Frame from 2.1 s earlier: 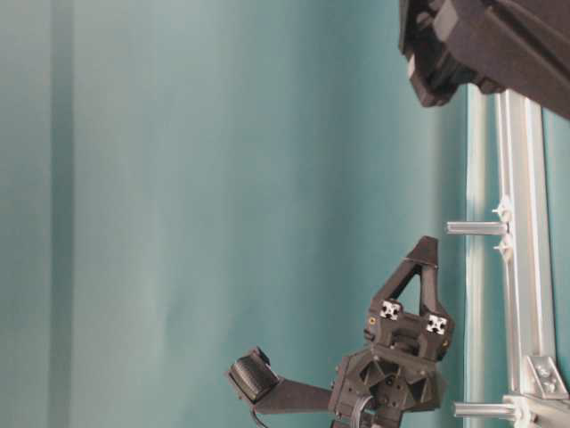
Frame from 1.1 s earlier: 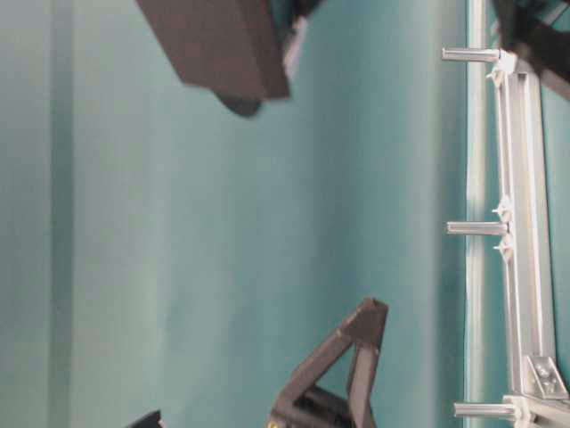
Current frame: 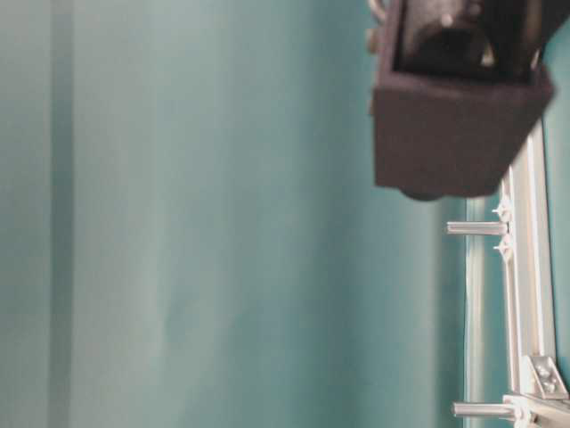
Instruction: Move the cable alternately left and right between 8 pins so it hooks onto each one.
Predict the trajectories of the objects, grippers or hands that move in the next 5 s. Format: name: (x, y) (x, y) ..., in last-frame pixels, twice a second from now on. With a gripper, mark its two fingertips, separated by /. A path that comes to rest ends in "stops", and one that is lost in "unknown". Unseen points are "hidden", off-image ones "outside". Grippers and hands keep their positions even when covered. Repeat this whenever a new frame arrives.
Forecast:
robot's right gripper: outside outside outside (521, 59)/(515, 48) (561, 268)/(556, 248) outside outside outside outside outside outside

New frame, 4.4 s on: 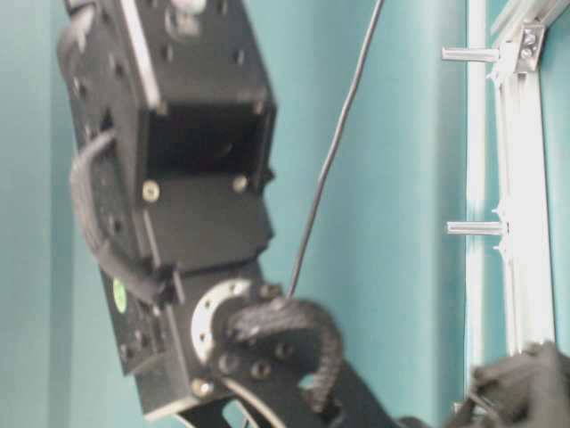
white flat cable: hidden hidden hidden (540, 373) (539, 395) hidden hidden (495, 422) (493, 420) (487, 414) (475, 405)
robot's right gripper: outside outside (541, 390)/(539, 358) (510, 391)/(508, 365) (511, 411)/(507, 387) outside outside outside outside/(451, 423) (450, 418)/(448, 398) (439, 409)/(436, 388)

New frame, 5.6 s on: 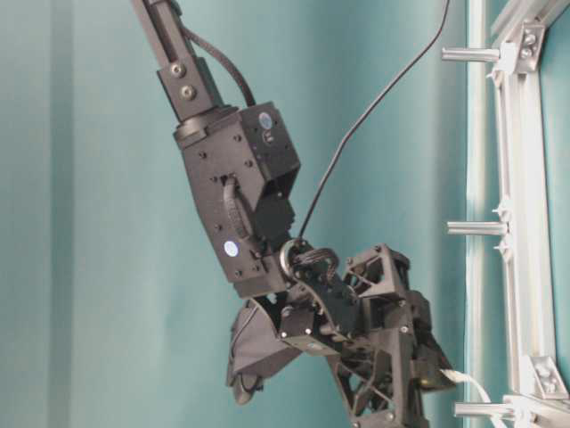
white flat cable: (482, 394) (484, 396) (484, 388) (484, 377) (486, 355) (487, 323) (483, 307) (480, 289) (478, 270) (478, 256) (485, 247)
robot's right gripper: (445, 389)/(442, 368) (459, 385)/(455, 364) (461, 394)/(458, 373) (472, 329)/(467, 310) (474, 264)/(469, 247) (475, 197)/(471, 182) (457, 171)/(451, 160) (438, 131)/(432, 122) (453, 82)/(447, 77) (456, 65)/(445, 63) (445, 52)/(433, 52)

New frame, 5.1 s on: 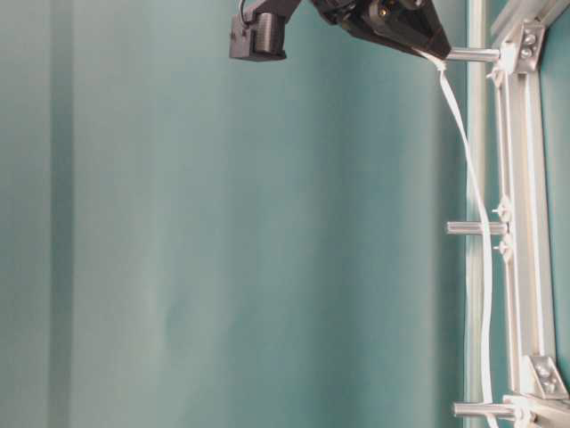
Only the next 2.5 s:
white flat cable: (486, 245) (498, 245) (497, 245) (498, 234) stops
robot's right gripper: (446, 51)/(433, 52) (438, 72)/(426, 72) (445, 58)/(434, 57) (468, 28)/(457, 27) (494, 16)/(484, 13) (500, 17)/(492, 12)

